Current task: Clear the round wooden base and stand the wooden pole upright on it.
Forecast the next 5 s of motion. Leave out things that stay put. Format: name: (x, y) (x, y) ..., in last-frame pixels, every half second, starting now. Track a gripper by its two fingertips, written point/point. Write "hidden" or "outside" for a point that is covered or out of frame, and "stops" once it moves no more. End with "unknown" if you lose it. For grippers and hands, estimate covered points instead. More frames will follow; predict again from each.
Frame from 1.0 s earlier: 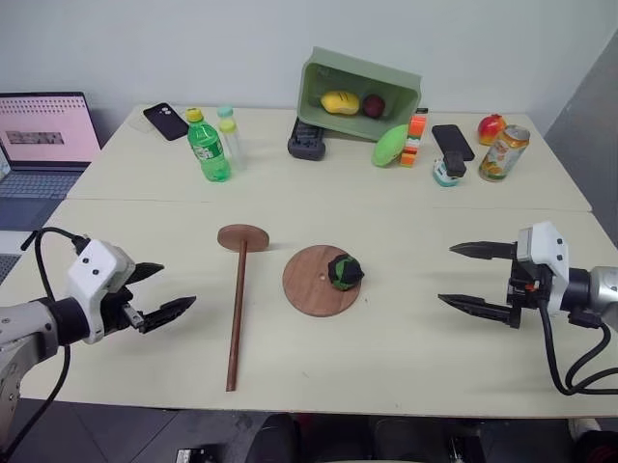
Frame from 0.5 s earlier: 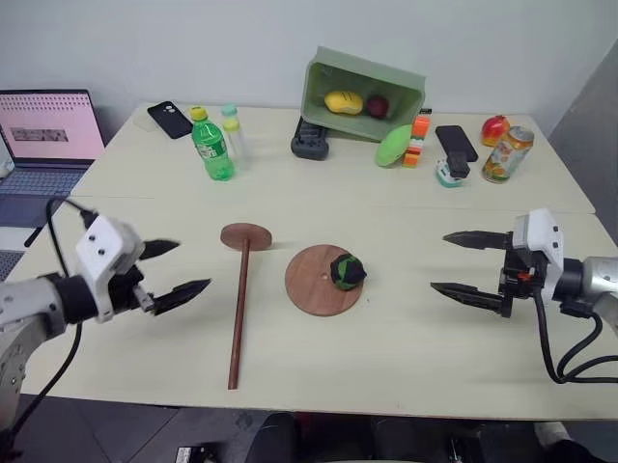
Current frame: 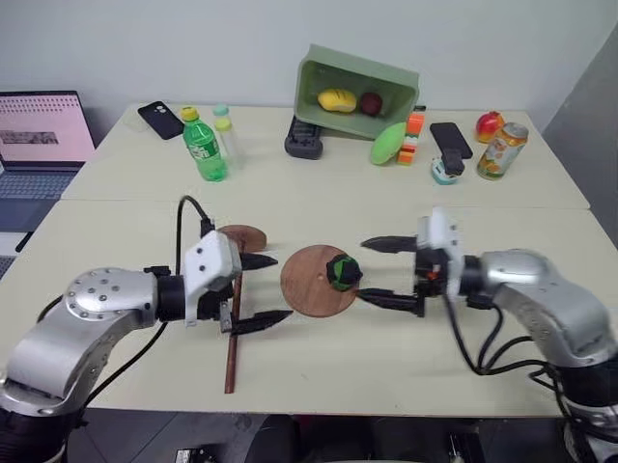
green and black ball: (345, 271) (345, 271) (345, 271) (359, 248) (488, 239) (494, 240) hidden hidden (498, 241) stops
left gripper: (278, 261)/(294, 311) (263, 274)/(272, 322) (263, 276)/(272, 325) (284, 250)/(296, 299) (371, 220)/(386, 267) (387, 223)/(404, 269) (234, 203)/(266, 234) (206, 233)/(234, 253) (233, 251)/(250, 266) (238, 259)/(254, 273) (236, 264)/(251, 277)
right gripper: (360, 244)/(351, 292) (346, 246)/(333, 286) (335, 257)/(327, 289) (345, 238)/(342, 254) (480, 229)/(476, 246) (483, 221)/(484, 238) (427, 220)/(413, 260) (388, 240)/(378, 292) (362, 260)/(358, 320) (354, 269)/(352, 332) (351, 276)/(350, 341)

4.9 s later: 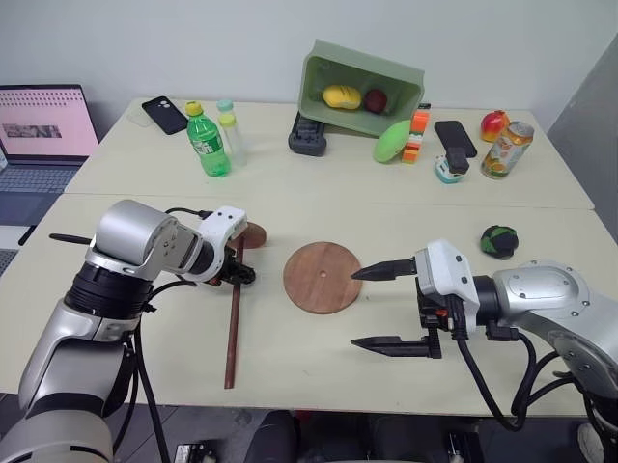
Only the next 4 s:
wooden pole with round top: (238, 287) (228, 261) (259, 164) (321, 171) (327, 187) (328, 192) (328, 197) (317, 205) (314, 208)
left gripper: (237, 262)/(254, 277) (238, 244)/(248, 253) (274, 155)/(282, 158) (340, 161)/(348, 167) (347, 176)/(353, 183) (349, 182)/(355, 188) (349, 187)/(355, 193) (337, 196)/(343, 201) (331, 207)/(338, 217)
right gripper: (351, 276)/(350, 340) (356, 275)/(354, 339) (368, 266)/(361, 325) (382, 272)/(362, 318) stops

